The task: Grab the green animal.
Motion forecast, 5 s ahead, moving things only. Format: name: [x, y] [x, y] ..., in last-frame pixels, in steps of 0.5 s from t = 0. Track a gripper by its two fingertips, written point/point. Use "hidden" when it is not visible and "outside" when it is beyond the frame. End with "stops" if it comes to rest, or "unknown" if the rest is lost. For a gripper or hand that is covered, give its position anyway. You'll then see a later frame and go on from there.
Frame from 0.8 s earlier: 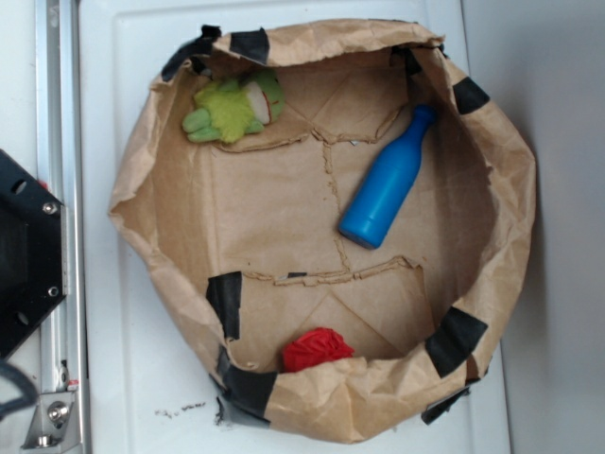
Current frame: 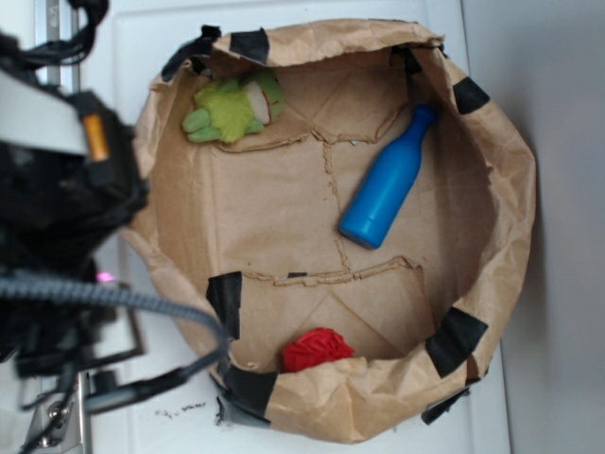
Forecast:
green plush animal: [234, 108] hidden hidden hidden [234, 108] hidden [234, 108] [238, 110] [241, 113] [238, 119] [229, 125]
black robot gripper: [106, 310]/[100, 170] [164, 292]/[160, 155] [222, 274]/[220, 140] [276, 275]/[269, 144] [309, 279]/[304, 152] [278, 244]/[280, 120] [265, 193]/[267, 78] [275, 175]/[273, 68] [278, 171]/[274, 69] [273, 170]/[267, 73] [262, 166]/[253, 82]

